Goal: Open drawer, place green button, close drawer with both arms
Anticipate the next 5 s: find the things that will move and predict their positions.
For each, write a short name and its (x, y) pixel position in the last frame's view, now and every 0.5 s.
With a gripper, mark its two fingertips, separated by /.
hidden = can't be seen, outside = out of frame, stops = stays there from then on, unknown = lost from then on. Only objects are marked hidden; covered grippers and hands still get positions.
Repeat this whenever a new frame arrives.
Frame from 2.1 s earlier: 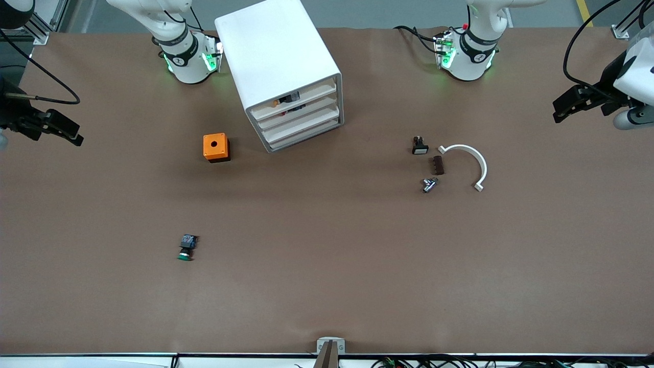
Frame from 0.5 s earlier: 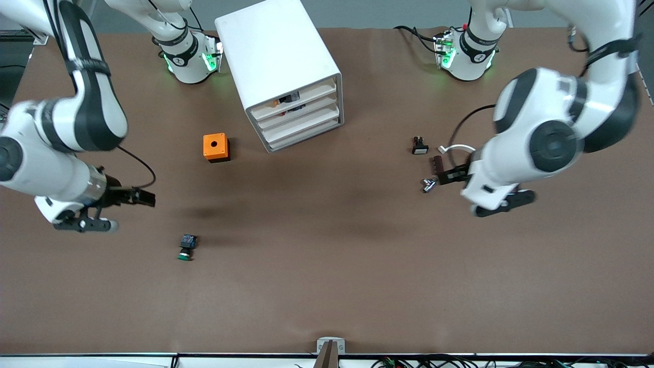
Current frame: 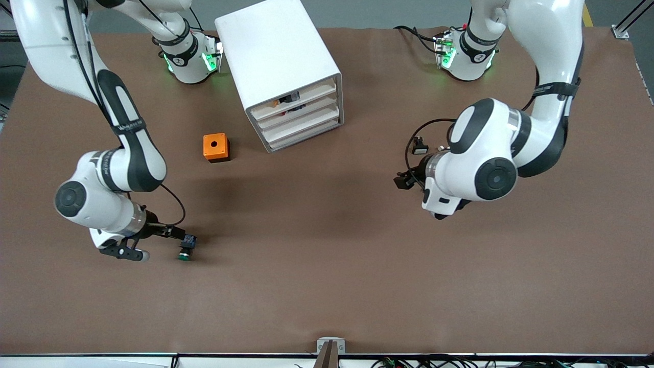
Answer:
green push button: (187, 247) (187, 247) (187, 247) (186, 246) (190, 238) (198, 223) (207, 209) (237, 191) (270, 173) (294, 157) (307, 149)
white drawer: (293, 111) (293, 111) (293, 111) (293, 111) (293, 112) (294, 113) (294, 113) (299, 124) (304, 136) stops
robot's left gripper: (400, 176)/(427, 159) (365, 164)/(384, 140) (344, 153)/(352, 127) (333, 149)/(336, 126) (318, 138)/(318, 120) (310, 122)/(310, 114) (312, 125)/(312, 122) (321, 152)/(321, 148) (322, 169)/(322, 154) (352, 195)/(351, 171) (386, 208)/(385, 182)
robot's right gripper: (156, 232)/(181, 237) (171, 236)/(194, 242) (185, 239)/(195, 242) (183, 237)/(193, 241) (188, 227)/(198, 233) (199, 211)/(208, 218) (212, 199)/(220, 208) (239, 182)/(247, 193) (277, 157)/(285, 169) (302, 143)/(308, 154) (314, 139)/(319, 150)

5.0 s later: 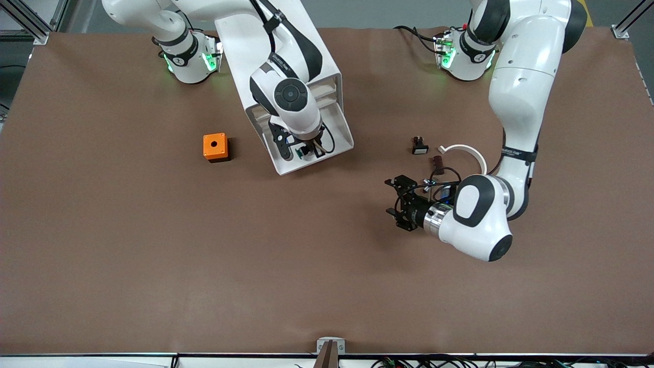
green push button: (308, 149) (308, 152) (308, 152) (308, 152) (308, 152) (305, 147) (299, 132) (295, 122) stops
white drawer: (306, 139) (306, 139) (306, 139) (306, 139) (306, 139) (303, 134) (297, 120) (293, 112) stops
robot's left gripper: (386, 208)/(385, 182) (399, 214)/(399, 186) (397, 216)/(403, 187) (371, 213)/(390, 192) (324, 191)/(347, 177) (310, 167)/(333, 156) (298, 148)/(322, 138) (293, 136)/(316, 126) (292, 134)/(315, 124) (316, 170)/(339, 159) (369, 198)/(395, 185)
robot's right gripper: (314, 139)/(319, 150) (311, 138)/(319, 155) (289, 148)/(301, 173) (234, 171)/(253, 196) (148, 173)/(170, 197) (54, 147)/(83, 162) (55, 136)/(91, 143) (49, 136)/(85, 141) (41, 135)/(80, 140) (33, 134)/(73, 138) (27, 134)/(68, 138)

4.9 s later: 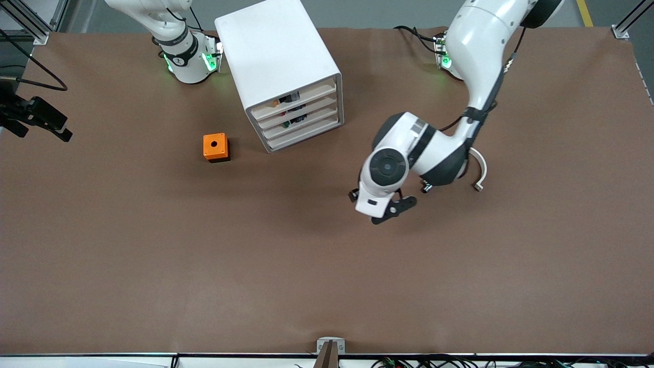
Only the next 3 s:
robot's left gripper: (360, 195)/(386, 182) (429, 215)/(457, 199) (469, 209)/(500, 193) (513, 181)/(549, 168) (539, 156)/(580, 147) (555, 122)/(597, 114) (551, 104)/(594, 98)
robot's right gripper: (27, 134)/(68, 138) (26, 135)/(67, 139) (24, 135)/(65, 139) (21, 135)/(63, 139) (19, 135)/(60, 139) (18, 135)/(59, 139) (10, 147)/(53, 152)

